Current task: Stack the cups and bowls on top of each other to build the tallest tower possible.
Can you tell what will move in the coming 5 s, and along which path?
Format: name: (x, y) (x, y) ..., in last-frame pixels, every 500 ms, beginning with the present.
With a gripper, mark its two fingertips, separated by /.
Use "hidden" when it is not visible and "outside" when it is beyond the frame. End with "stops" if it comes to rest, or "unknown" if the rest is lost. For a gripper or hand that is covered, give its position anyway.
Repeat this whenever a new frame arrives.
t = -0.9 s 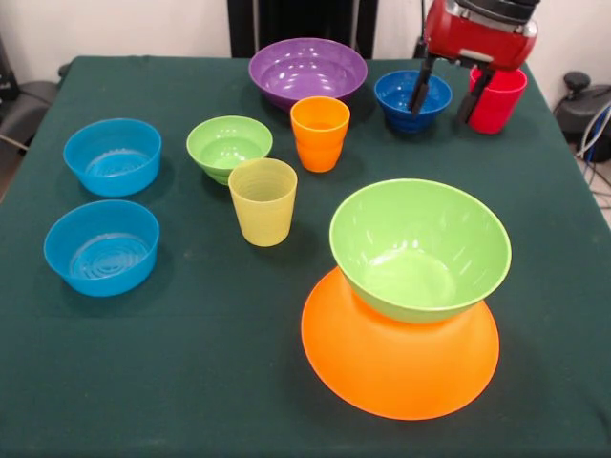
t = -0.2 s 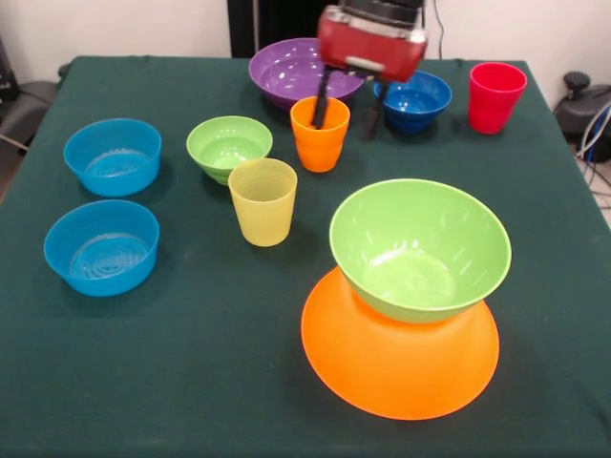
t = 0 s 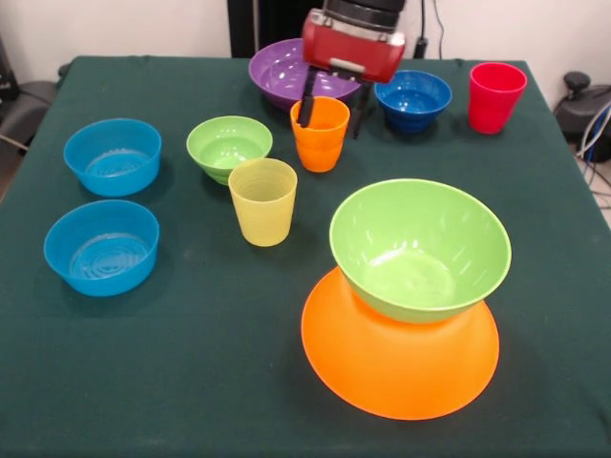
purple bowl: (307, 74) (307, 74) (307, 74) (307, 74) (307, 74) (307, 74) (307, 74) (307, 74) (300, 73) (288, 71) (277, 69)
gripper: (351, 138)/(315, 128) (343, 118)/(313, 109) (343, 103)/(313, 94) (324, 95)/(295, 86) (328, 85)/(300, 75) (342, 65)/(315, 56) (355, 64)/(328, 56) (376, 85)/(348, 79) (367, 87)/(340, 80) (339, 85)/(314, 76) (337, 87)/(312, 79)

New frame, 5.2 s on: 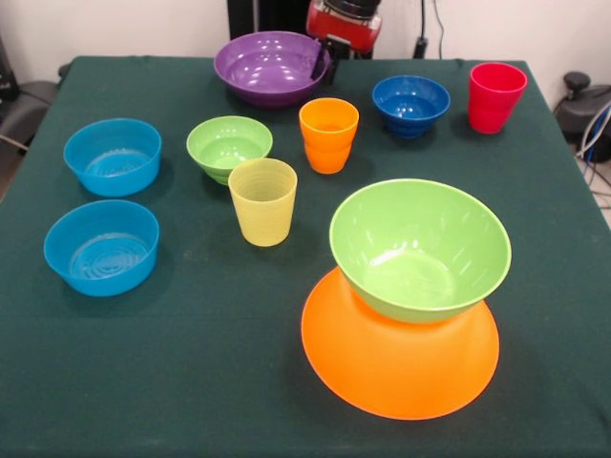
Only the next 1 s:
gripper: (333, 86)/(316, 80) (323, 80)/(323, 80) (328, 66)/(328, 66)

